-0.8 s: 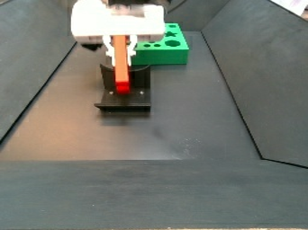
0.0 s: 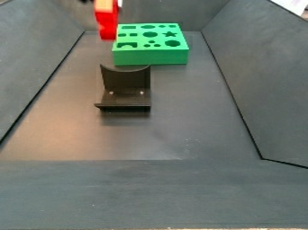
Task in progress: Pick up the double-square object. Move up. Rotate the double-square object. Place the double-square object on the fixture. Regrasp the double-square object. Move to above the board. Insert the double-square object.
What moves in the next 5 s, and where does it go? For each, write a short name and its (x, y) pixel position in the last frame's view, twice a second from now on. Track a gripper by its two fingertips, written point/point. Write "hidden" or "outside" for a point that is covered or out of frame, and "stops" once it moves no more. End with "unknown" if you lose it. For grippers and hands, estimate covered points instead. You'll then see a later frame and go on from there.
red double-square peg: (106, 17) (106, 2) hidden hidden hidden hidden hidden hidden hidden hidden hidden
gripper: (102, 11)/(123, 13) outside outside outside outside outside outside outside outside outside outside

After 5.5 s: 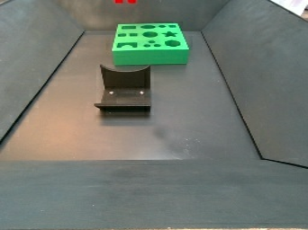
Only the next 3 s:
red double-square peg: (125, 0) (124, 3) (124, 6) (124, 11) (125, 15) (125, 17) (127, 18)
gripper: outside outside outside/(129, 2) (130, 7)/(128, 10) (131, 14)/(131, 17) (132, 14)/(132, 17) (134, 15)/(134, 18)

